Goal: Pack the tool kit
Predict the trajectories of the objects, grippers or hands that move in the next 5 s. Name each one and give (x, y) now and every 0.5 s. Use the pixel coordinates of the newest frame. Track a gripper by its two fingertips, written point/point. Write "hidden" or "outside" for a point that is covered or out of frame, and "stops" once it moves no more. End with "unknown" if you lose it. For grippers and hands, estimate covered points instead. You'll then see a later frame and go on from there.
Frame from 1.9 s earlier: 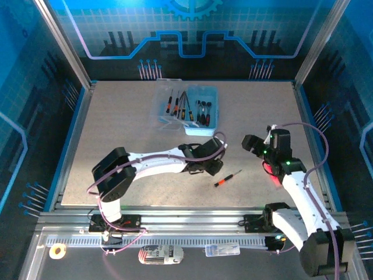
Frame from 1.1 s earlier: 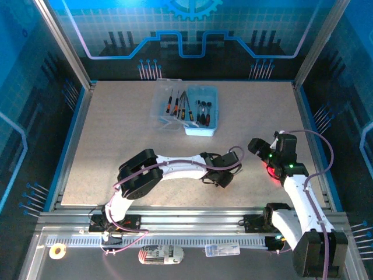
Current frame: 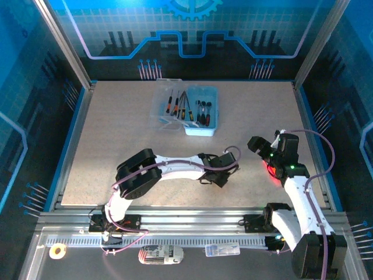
small orange and black screwdriver: (226, 176) (219, 174) hidden hidden hidden hidden hidden (173, 104) stops
robot's left gripper: (218, 175)/(221, 178) (207, 175)/(212, 179) (207, 180)/(212, 183) (208, 179)/(213, 182) (208, 178)/(210, 180) (194, 148)/(196, 149) (176, 105)/(178, 105) (169, 108)/(172, 109) (168, 109)/(172, 109) (166, 109)/(172, 109) (133, 119)/(145, 115)
robot's right gripper: (252, 141)/(265, 151) (250, 140)/(263, 149) (250, 140)/(263, 149) (250, 139)/(263, 149) (246, 140)/(258, 148) (237, 142)/(249, 150) (237, 142)/(249, 148) (237, 143)/(249, 149) (237, 143)/(249, 150) (237, 143)/(249, 150) (224, 141)/(236, 146)

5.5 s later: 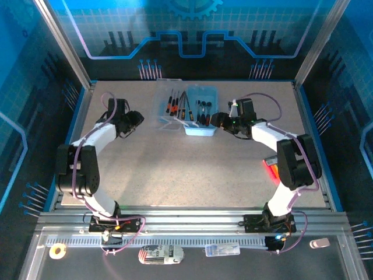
small orange and black screwdriver: (173, 104) (173, 104) (173, 104) (173, 104) (173, 105) (173, 108) (173, 113) (176, 115) (180, 118) hidden hidden
blue toolbox with clear lid: (186, 108) (186, 108) (186, 108) (186, 108) (184, 109) (181, 111) (177, 117) (175, 119) (176, 119) (179, 120) (181, 123)
robot's left gripper: (136, 124)/(141, 119) (144, 121)/(149, 117) (147, 121)/(151, 119) (150, 121)/(151, 120) (150, 123)/(150, 123) (145, 128)/(145, 128) (140, 129)/(140, 129) (145, 119)/(145, 119) (160, 119)/(160, 119) (187, 127)/(188, 127) (184, 124)/(189, 125)
robot's right gripper: (211, 121)/(221, 125) (214, 119)/(222, 123) (215, 119)/(222, 123) (215, 119)/(222, 123) (222, 118)/(228, 122) (223, 124)/(229, 129) (216, 126)/(223, 130) (202, 133)/(209, 136) (202, 133)/(208, 136) (201, 135)/(207, 138) (206, 134)/(213, 137)

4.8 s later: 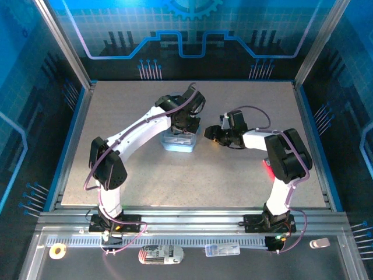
robot's left gripper: (189, 128)/(191, 128) (160, 117)/(172, 118) (144, 115)/(165, 111) (138, 115)/(159, 111) (146, 117)/(167, 114) (146, 114)/(166, 110) (146, 108)/(165, 102) (146, 122)/(165, 116) (148, 122)/(167, 116) (160, 114)/(178, 110) (165, 121)/(181, 119)
robot's right gripper: (205, 135)/(211, 138) (208, 129)/(216, 133) (215, 127)/(223, 133) (217, 126)/(225, 131) (217, 125)/(226, 130) (216, 128)/(226, 132) (216, 129)/(227, 132) (215, 129)/(226, 132) (211, 131)/(223, 134) (211, 132)/(222, 135) (209, 134)/(221, 138)

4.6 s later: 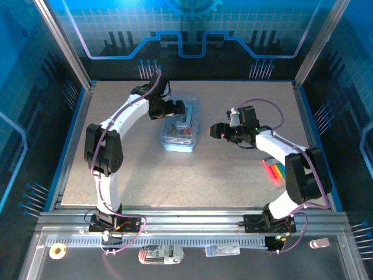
robot's left gripper: (163, 116)/(181, 113) (165, 121)/(180, 119) (163, 120)/(177, 118) (161, 120)/(173, 117) stops
robot's right gripper: (211, 133)/(222, 135) (208, 134)/(219, 137) (200, 125)/(208, 131) (196, 120)/(202, 128) (192, 119)/(197, 127) (193, 119)/(196, 127) (195, 119)/(198, 126) (191, 111)/(194, 117) (190, 115)/(195, 121) (191, 112)/(196, 116) (192, 113)/(195, 116)

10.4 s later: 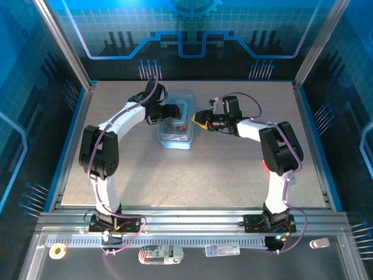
robot's right gripper: (193, 119)/(197, 123) (193, 118)/(198, 122) (193, 113)/(197, 117) (194, 114)/(197, 118) (195, 115)/(198, 118) (196, 114)/(199, 118) (195, 114)/(198, 119) (195, 116)/(198, 122) (194, 116)/(198, 122) (196, 115)/(199, 121) (199, 114)/(201, 119)

